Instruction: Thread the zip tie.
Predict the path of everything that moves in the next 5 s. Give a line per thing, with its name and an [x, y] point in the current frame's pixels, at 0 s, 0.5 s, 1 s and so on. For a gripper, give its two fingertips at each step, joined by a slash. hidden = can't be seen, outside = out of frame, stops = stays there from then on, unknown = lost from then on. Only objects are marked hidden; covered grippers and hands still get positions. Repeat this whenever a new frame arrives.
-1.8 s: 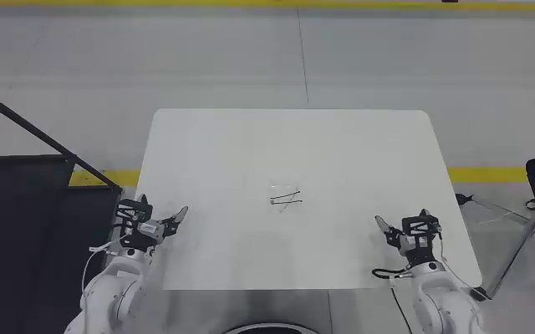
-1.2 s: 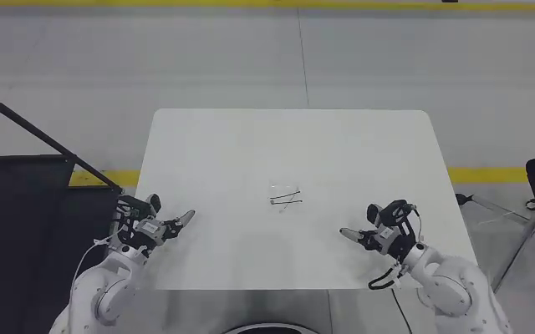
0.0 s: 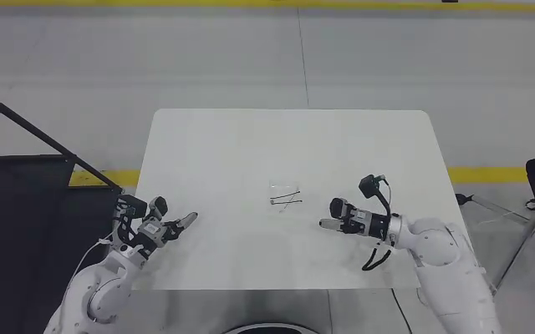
black zip tie: [286, 202] [286, 202] [286, 202] [286, 202] [286, 202] [286, 202] [291, 203] [292, 216] [290, 221] [283, 225] [276, 230]
robot's left gripper: [160, 199]/[198, 215] [160, 199]/[198, 215] [160, 199]/[198, 215] [160, 199]/[198, 215] [160, 199]/[198, 215] [160, 199]/[198, 215] [167, 197]/[201, 216] [188, 192]/[210, 229] [193, 192]/[214, 230] [234, 197]/[239, 240] [243, 199]/[245, 243]
robot's right gripper: [321, 224]/[332, 205] [303, 211]/[319, 205] [298, 204]/[309, 204] [298, 199]/[305, 200] [298, 198]/[303, 199] [299, 199]/[299, 199] [305, 198]/[305, 198] [306, 209]/[306, 209] [304, 215]/[304, 214] [295, 224]/[295, 224] [288, 218]/[288, 218]

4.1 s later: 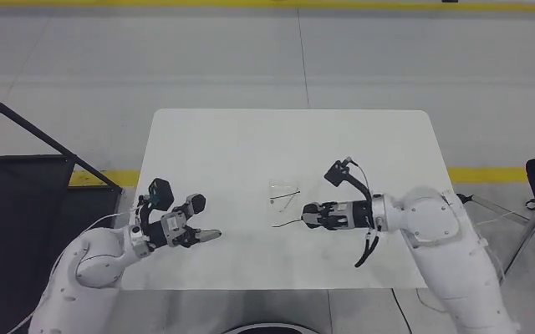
black zip tie: [289, 222] [282, 226] [275, 230] [270, 233] [268, 232] [267, 232] [265, 224] [262, 213] [259, 204] [257, 190] [259, 190]
robot's left gripper: [202, 196]/[220, 235] [240, 198]/[243, 241] [243, 199]/[245, 243] [263, 206]/[266, 242] [271, 213]/[273, 241] [275, 223]/[275, 230] [273, 222]/[273, 222] [265, 198]/[265, 198] [265, 196]/[265, 196] [260, 180]/[260, 180] [263, 180]/[263, 180]
robot's right gripper: [301, 217]/[301, 217] [292, 222]/[292, 222] [288, 218]/[288, 218] [281, 224]/[281, 223] [276, 225]/[276, 225] [275, 224]/[275, 224] [272, 223]/[277, 216] [296, 220]/[302, 182] [298, 222]/[303, 183] [276, 226]/[292, 188] [260, 211]/[272, 191]

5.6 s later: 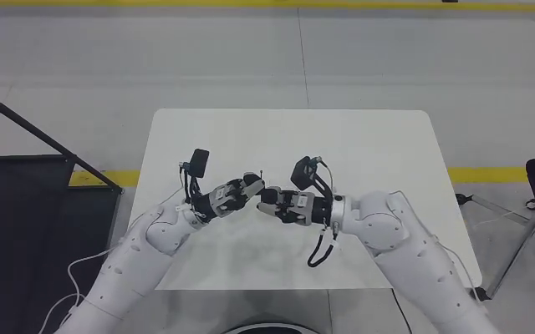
black zip tie: [261, 189] [260, 188] [260, 188] [260, 189] [259, 188] [257, 186] [252, 182] stops
robot's left gripper: [264, 180]/[264, 180] [263, 178]/[263, 178] [262, 174]/[263, 180] [262, 173]/[262, 181] [261, 176]/[262, 178] [257, 172]/[257, 172] [245, 165]/[245, 166] [247, 165]/[247, 165] stops
robot's right gripper: [257, 207]/[263, 196] [259, 201]/[259, 201] [259, 201]/[259, 201] [258, 202]/[258, 202] [258, 202]/[258, 201] [260, 201]/[263, 197] [285, 208]/[310, 189] [284, 209]/[316, 189] [285, 199]/[313, 191] [291, 192]/[304, 189] [296, 191]/[298, 190]

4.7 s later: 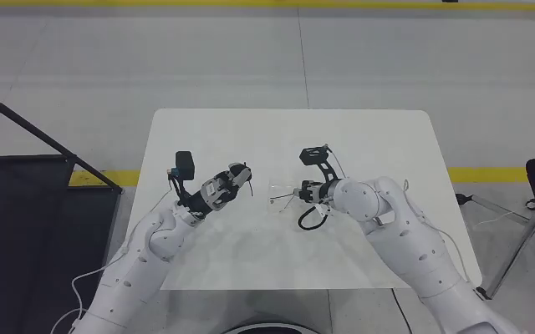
black zip tie: [249, 180] [249, 180] [251, 177] [254, 178] [254, 180] [253, 180] [252, 180] [257, 186] stops
black zip tie: [285, 195] [286, 191] [294, 189] [304, 192] [303, 190] [296, 186] [292, 183] [284, 187] stops
robot's left gripper: [249, 167]/[249, 167] [249, 167]/[249, 167] [251, 166]/[251, 166] [256, 172]/[256, 172] [256, 171]/[256, 172] [253, 172]/[253, 172] [253, 171]/[253, 172] [259, 178]/[259, 178] stops
robot's right gripper: [292, 191]/[303, 189] [297, 188]/[297, 188] [306, 187]/[307, 187] [323, 192]/[323, 192] [322, 193]/[323, 193] [311, 185]/[311, 185] [309, 183]/[309, 183] [301, 187]/[302, 187] stops

